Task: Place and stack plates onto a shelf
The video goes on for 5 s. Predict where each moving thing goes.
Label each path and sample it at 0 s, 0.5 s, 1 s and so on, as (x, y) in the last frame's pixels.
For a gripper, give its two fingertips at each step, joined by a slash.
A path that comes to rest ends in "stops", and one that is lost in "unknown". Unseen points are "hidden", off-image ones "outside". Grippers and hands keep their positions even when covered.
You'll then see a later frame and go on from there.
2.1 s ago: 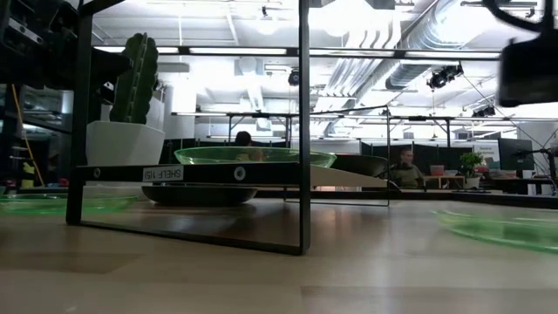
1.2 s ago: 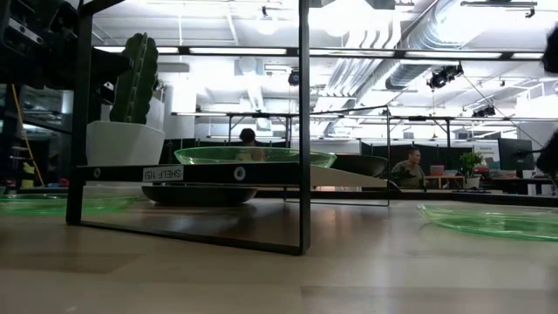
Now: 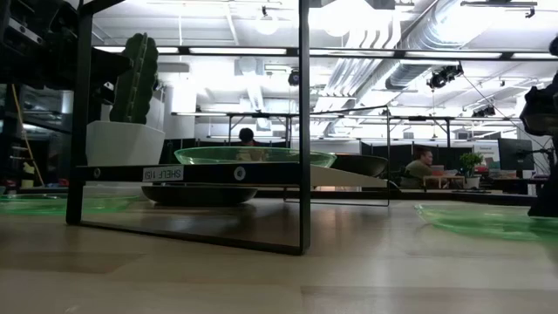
translucent green plate: (500, 221) (515, 160) (438, 76) (324, 86) (266, 122) (261, 131) (262, 135) (258, 145) (252, 154) stops
robot's right gripper: (535, 217)/(535, 218) outside (440, 79)/(440, 79) (356, 92)/(356, 92) (308, 113)/(308, 113) (308, 117)/(308, 117) (308, 117)/(308, 117) (302, 104)/(308, 118) (304, 96)/(310, 112) (351, 97)/(353, 110) (432, 114)/(435, 119)

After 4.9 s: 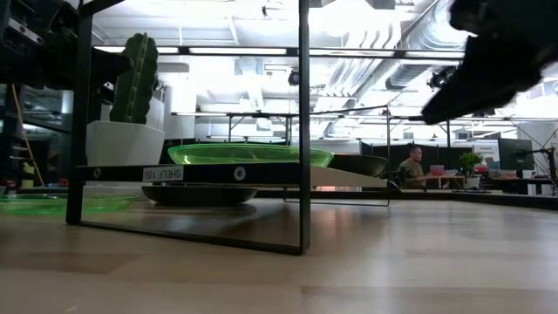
robot's left gripper: (133, 45)/(133, 45) (133, 45)/(133, 45) (133, 45)/(133, 45) (133, 45)/(133, 45) (133, 44)/(133, 44) (145, 25)/(143, 21) (130, 86)/(117, 68) outside outside (5, 141)/outside (9, 161)/outside
robot's right gripper: (421, 113)/(423, 119) (442, 140)/(449, 143) (380, 63)/(379, 73) (377, 61)/(376, 71) (374, 44)/(374, 58) (374, 44)/(374, 58) (371, 57)/(371, 70) stops

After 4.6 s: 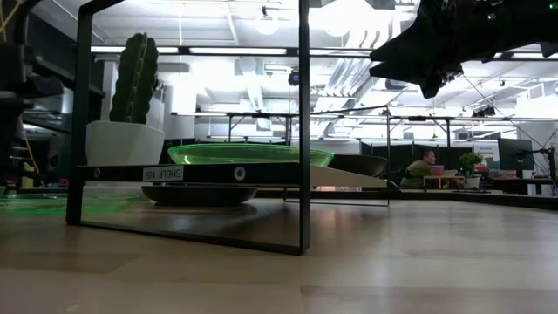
translucent green plate: (65, 204) (65, 204) (66, 204) (54, 193) (101, 130) (186, 82) (250, 74) (266, 76) (255, 73) (249, 76) (250, 78)
robot's left gripper: (4, 148)/outside (8, 164)/outside (12, 171)/outside (2, 167)/(2, 167) (60, 87)/(60, 87) (149, 53)/(149, 53) (239, 21)/(239, 21) (212, 41)/(212, 41) (191, 20)/(191, 20) (189, 14)/(189, 14) outside

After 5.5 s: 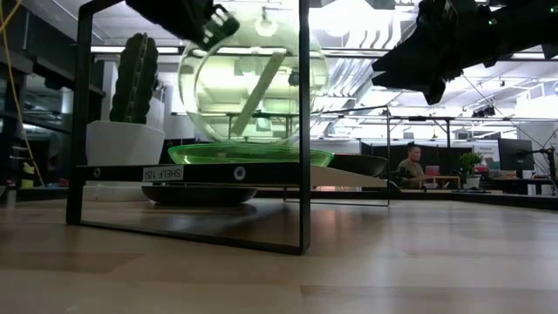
translucent green plate: (254, 80) (255, 97) (250, 126) (250, 151) stops
black plate: (200, 194) (200, 194) (200, 194) (200, 194) (200, 194) (200, 194) (200, 194) (200, 194) (201, 194) (198, 184) (221, 140)
robot's left gripper: (200, 15)/(200, 15) (199, 35)/(199, 35) (201, 48)/(199, 47) (211, 58)/(198, 48) (202, 31)/(192, 24) (187, 34)/(181, 29) (173, 112)/(168, 113) (165, 156)/(159, 160) (166, 173)/(159, 178) (168, 180)/(164, 183) (199, 123)/(199, 123)

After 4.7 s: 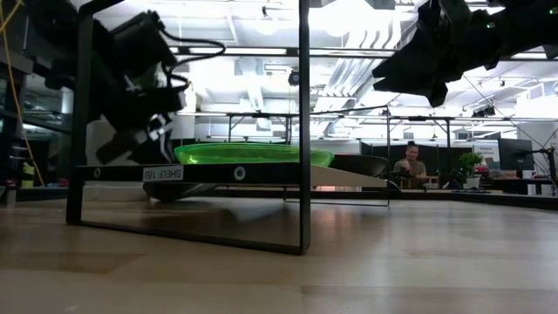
black plate: (195, 177) (238, 116) (284, 109) (316, 132) (329, 144) (329, 151) stops
robot's left gripper: (178, 162)/(177, 163) (217, 98)/(217, 98) (267, 87)/(267, 87) (289, 132)/(288, 133) (293, 130)/(291, 132) (294, 111)/(289, 120) (275, 65)/(272, 69) outside outside stops
robot's right gripper: (373, 75)/(375, 86) (370, 64)/(372, 77) (366, 12)/(366, 29) (367, 7)/(366, 24) (367, 8)/(366, 25) (367, 11)/(366, 28) (367, 12)/(366, 28) (367, 12)/(366, 29) (367, 13)/(366, 29) (367, 17)/(366, 34) (367, 20)/(366, 36)

